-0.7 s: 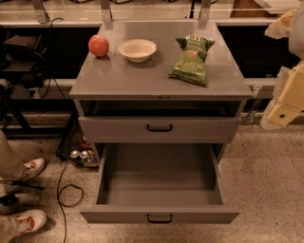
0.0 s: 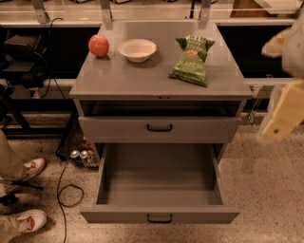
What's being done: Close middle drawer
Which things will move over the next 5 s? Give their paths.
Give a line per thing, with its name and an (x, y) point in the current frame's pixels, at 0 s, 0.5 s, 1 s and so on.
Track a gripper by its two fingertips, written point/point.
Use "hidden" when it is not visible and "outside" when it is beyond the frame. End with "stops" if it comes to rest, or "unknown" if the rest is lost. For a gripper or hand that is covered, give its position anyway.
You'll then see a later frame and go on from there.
robot gripper with yellow fingers: (263, 50)/(262, 140) (252, 126)/(245, 197) (245, 167)/(236, 227) (242, 185)/(232, 239) (239, 194)/(230, 241) (226, 213)/(221, 241) (217, 227)/(216, 236) (214, 225)/(212, 233) (213, 223)/(211, 229) (212, 219)/(209, 225) (211, 214)/(208, 219)

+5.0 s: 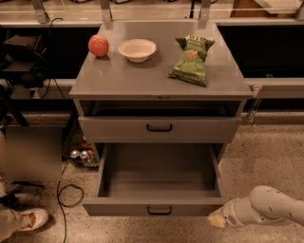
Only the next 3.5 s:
grey drawer with black handle: (159, 181) (160, 179) (160, 175) (159, 171) (159, 166) (159, 161) (158, 158) (158, 158)
robot gripper with yellow fingers: (211, 214)/(208, 219) (208, 210)/(206, 215) (204, 202)/(201, 207) (198, 193)/(194, 197) (193, 184)/(190, 188) (187, 175)/(185, 179) (185, 168)/(182, 173) (190, 172)/(187, 176)

